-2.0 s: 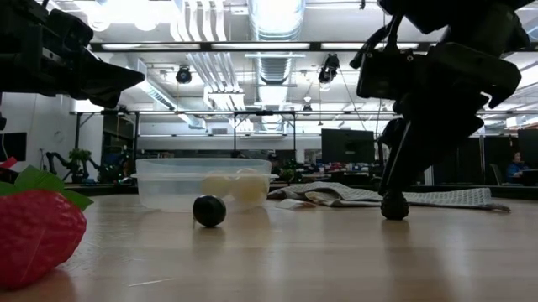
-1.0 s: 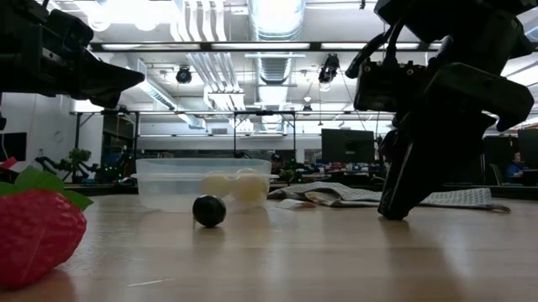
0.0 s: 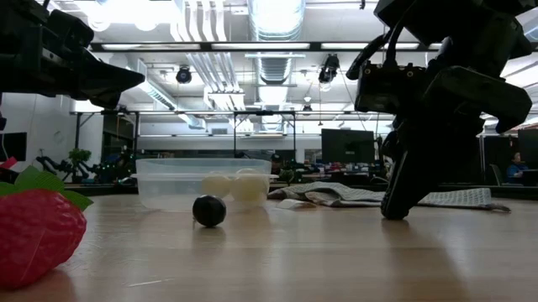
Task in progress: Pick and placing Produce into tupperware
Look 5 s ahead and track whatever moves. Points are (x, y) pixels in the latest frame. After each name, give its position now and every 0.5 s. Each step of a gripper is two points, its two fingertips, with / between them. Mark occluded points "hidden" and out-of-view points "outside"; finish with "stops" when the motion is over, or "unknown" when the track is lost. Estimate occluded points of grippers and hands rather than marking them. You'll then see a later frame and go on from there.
dark blackberry: (394, 207) (342, 159) (278, 131) (238, 148) (224, 174) (222, 180) (221, 189) (231, 192) stops
smooth black grape: (209, 211) (209, 211) (209, 211) (209, 211) (209, 211) (209, 211) (209, 211) (209, 211) (209, 211) (209, 211) (187, 211)
robot's right gripper: (401, 225)/(397, 224) (348, 173)/(345, 175) (266, 119)/(267, 121) (228, 151)/(230, 151) (221, 174)/(223, 173) (222, 174)/(226, 173) (222, 169)/(227, 169) (214, 58)/(216, 67) (213, 94)/(217, 99) (209, 134)/(228, 143) (190, 205)/(218, 200)

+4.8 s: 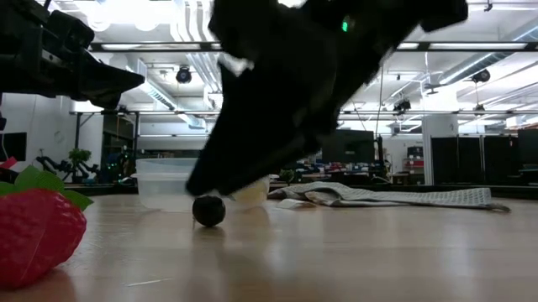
smooth black grape: (209, 211) (155, 211) (151, 212) (168, 211) (169, 211) (168, 211) (165, 211) (156, 177) (163, 130) (204, 144) (200, 160)
robot's right gripper: (194, 187)/(220, 186) (185, 194)/(215, 191) (129, 171)/(170, 173) (140, 191)/(178, 181) (154, 213)/(190, 201) (148, 226)/(184, 213) (147, 231)/(171, 223) (143, 216)/(159, 210) (165, 116)/(176, 114) (205, 146)/(211, 142) (220, 175)/(226, 171)

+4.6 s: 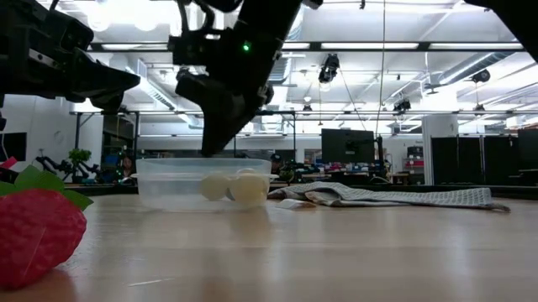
smooth black grape: (212, 147) (197, 163) (181, 179) (169, 192) (169, 192) (168, 193) (168, 193) hidden hidden hidden hidden
robot's left gripper: (136, 84)/(136, 84) (136, 84)/(136, 84) (136, 84)/(136, 84) (136, 85)/(136, 85) (136, 85)/(136, 85) (134, 83)/(134, 83) (134, 84)/(134, 84) (134, 86)/(134, 86) (135, 88)/(135, 88) (135, 98)/(135, 98) (135, 98)/(135, 98)
robot's right gripper: (209, 151)/(215, 147) (220, 175)/(225, 171) (214, 169)/(223, 163) (209, 162)/(221, 155) (192, 57)/(206, 60) outside outside (56, 127)/(141, 147) outside/(93, 201) outside/(87, 238) outside/(83, 240)

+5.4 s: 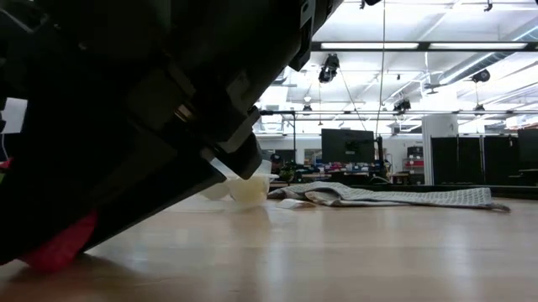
red strawberry with green leaves: (47, 221) (89, 151) (170, 104) (192, 121) (214, 161) (217, 182) (208, 189) (204, 189) (199, 190) stops
robot's left gripper: (135, 98)/(135, 98) (135, 98)/(135, 98) (134, 98)/(134, 98) (134, 97)/(134, 97) (135, 94)/(135, 94) (137, 86)/(137, 86) (137, 87)/(137, 87) (137, 87)/(137, 87) (137, 86)/(137, 86) (138, 82)/(138, 82) (139, 83)/(139, 83)
robot's right gripper: (7, 252)/(72, 243) (71, 169)/(102, 168) (183, 96)/(191, 93) (197, 132)/(202, 129) (212, 160)/(215, 159) (224, 176)/(226, 175) (220, 172)/(224, 171) (193, 63)/(197, 71) outside outside outside

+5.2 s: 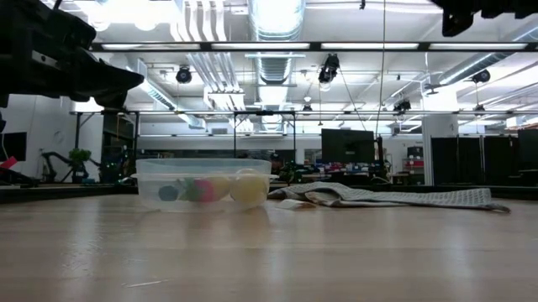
robot's left gripper: (140, 83)/(140, 83) (143, 85)/(143, 85) (143, 87)/(143, 87) (143, 87)/(143, 87) (144, 61)/(142, 60) (149, 39)/(132, 27) (131, 75)/(111, 67) (78, 107)/(45, 102) (21, 135)/outside outside outside
robot's right gripper: outside (407, 32)/(405, 35) (418, 39)/(417, 40) (429, 60)/(429, 60) (428, 57)/(428, 57) (425, 60)/(425, 60) stops

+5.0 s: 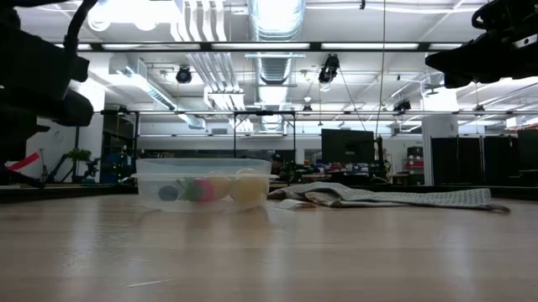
orange fruit slice: hidden hidden hidden hidden hidden (127, 118) (181, 144) (195, 176) (193, 188) stops
robot's left gripper: outside outside outside outside outside (127, 119)/(127, 119) (205, 129)/(205, 129) (197, 179)/(197, 179) (203, 175)/(198, 177) (202, 153)/(191, 159) (209, 124)/(206, 127)

